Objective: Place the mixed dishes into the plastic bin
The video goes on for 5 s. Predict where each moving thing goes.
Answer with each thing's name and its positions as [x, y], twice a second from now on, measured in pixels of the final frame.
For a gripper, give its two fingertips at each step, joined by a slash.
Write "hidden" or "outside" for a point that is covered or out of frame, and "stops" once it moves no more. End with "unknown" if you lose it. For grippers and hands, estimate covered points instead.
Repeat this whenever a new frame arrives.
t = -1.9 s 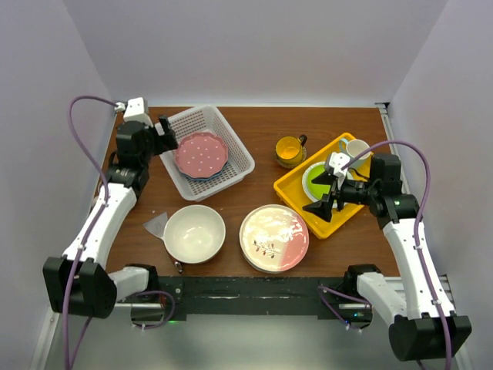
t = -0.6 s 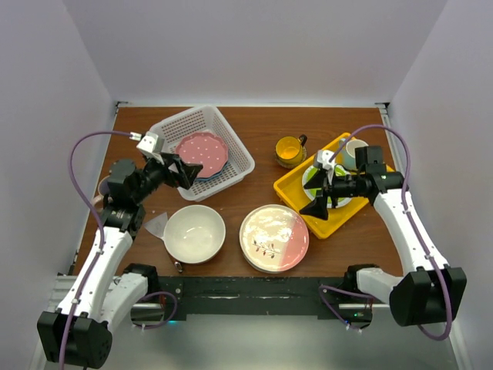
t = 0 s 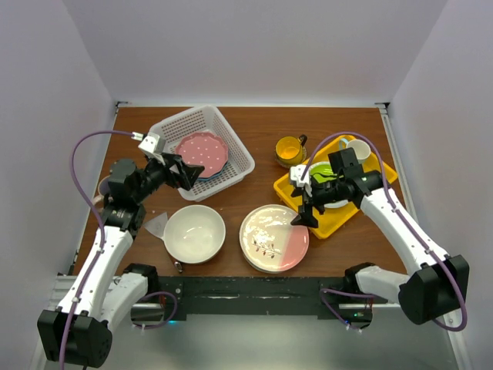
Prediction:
cream and pink plate with twig pattern: [274, 238] [274, 238] [274, 238] [274, 238] [274, 238] [275, 240] [278, 235] [281, 231] stops
robot's left gripper: [181, 156]/[203, 166] [181, 156]/[203, 166] [181, 156]/[203, 166] [182, 156]/[203, 166] [182, 156]/[203, 166] [182, 157]/[203, 166] [187, 160]/[207, 169] [209, 172]/[223, 184] [227, 189]/[239, 202] [241, 201]/[252, 214] [249, 206]/[259, 219]
robot's right gripper: [291, 223]/[291, 196] [289, 222]/[290, 197] [285, 215]/[288, 203] [286, 211]/[289, 203] [285, 213]/[287, 207] [286, 210]/[286, 209] [289, 203]/[289, 203] [292, 198]/[292, 198] stops

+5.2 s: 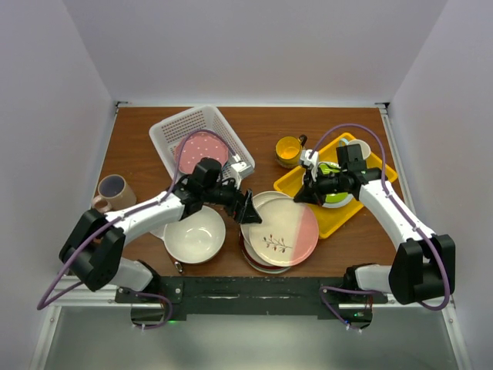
cream and pink plate with twig pattern: [284, 232] [284, 232] [284, 231] [284, 231] [281, 229] [279, 226] [278, 221] [276, 216] [273, 211] [253, 176] [230, 139]
robot's left gripper: [251, 208]/[262, 220] [257, 213]/[267, 224] [262, 222]/[266, 227] [263, 225]/[265, 226] [261, 220]/[263, 221] [259, 217]/[260, 219] [258, 213]/[259, 215] [256, 210]/[258, 211] [253, 206]/[254, 207] [235, 184]/[236, 185] [212, 148]/[213, 148]
robot's right gripper: [294, 199]/[294, 198] [294, 198]/[294, 198] [294, 197]/[294, 197] [295, 198]/[295, 197] [294, 198]/[294, 195] [294, 201]/[296, 191] [297, 202]/[302, 184] [299, 203]/[304, 184] [300, 203]/[306, 182] stops

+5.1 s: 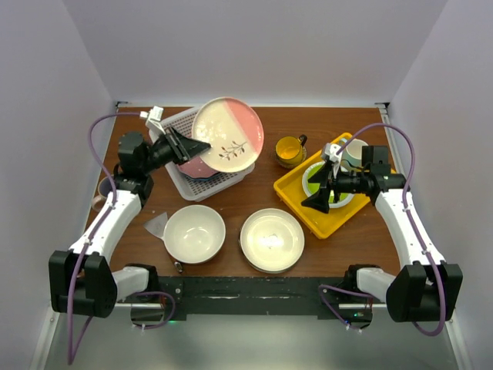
cream and pink plate with twig pattern: [228, 135] [198, 130] [192, 141] [196, 147] [198, 150] stops
robot's left gripper: [208, 145]/[209, 144] [184, 143]/[186, 141] [181, 152]/[182, 149] [185, 157]/[187, 154] [188, 159]/[189, 156] [187, 167]/[192, 155] [186, 168]/[195, 151] [185, 170]/[199, 152] [183, 173]/[200, 156] stops

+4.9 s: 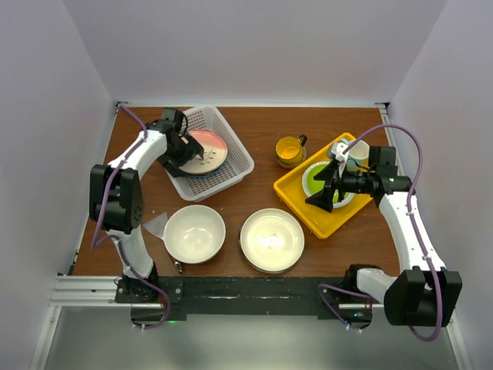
robot's left gripper: [184, 175]/[201, 158] [184, 175]/[202, 159] [188, 177]/[205, 160] [188, 179]/[205, 161] [192, 175]/[208, 158] [192, 160]/[210, 148] [180, 159]/[202, 163] [178, 165]/[200, 174] [182, 167]/[203, 177] stops
robot's right gripper: [305, 200]/[313, 178] [306, 200]/[314, 178] [306, 201]/[314, 179] [307, 201]/[314, 179] [307, 201]/[314, 179] [308, 202]/[316, 179] [309, 209]/[314, 182] [311, 222]/[310, 191] [299, 229]/[292, 198] [297, 237]/[287, 208] [293, 227]/[290, 198]

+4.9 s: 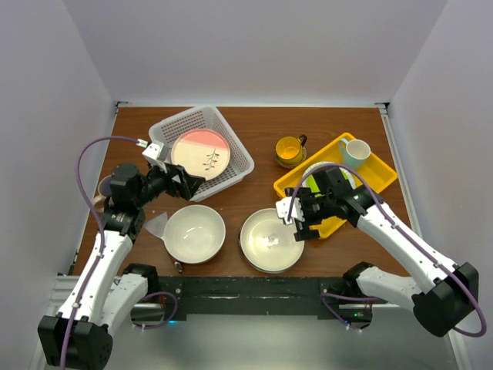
robot's left gripper: [183, 168]/[204, 178] [183, 168]/[204, 178] [183, 168]/[204, 178] [184, 168]/[204, 178] [184, 169]/[204, 178] [184, 167]/[205, 177] [190, 169]/[209, 179] [201, 174]/[217, 186] [222, 187]/[237, 199] [243, 206]/[257, 213] [252, 217]/[253, 217]
robot's right gripper: [294, 234]/[288, 205] [285, 214]/[289, 191] [275, 214]/[277, 201] [274, 213]/[275, 204] [274, 209]/[274, 208] [275, 209]/[275, 209] [279, 204]/[279, 203] [283, 202]/[283, 202] stops

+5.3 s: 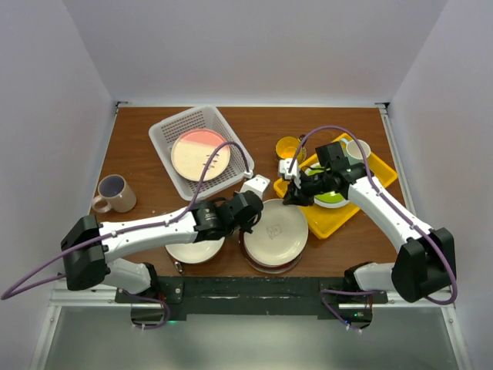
cream plate with bear drawing: [276, 232] [263, 213] [249, 192] [232, 164] [217, 147] [208, 142] [204, 141] [202, 139] stops
robot's left gripper: [251, 216]/[251, 216] [235, 199]/[235, 199] [219, 185]/[219, 185] [201, 162]/[201, 162] [188, 152]/[188, 152] [182, 152]/[182, 152] [179, 152]/[179, 152] stops
robot's right gripper: [283, 203]/[283, 200] [289, 208]/[290, 188] [295, 204]/[298, 182] stops

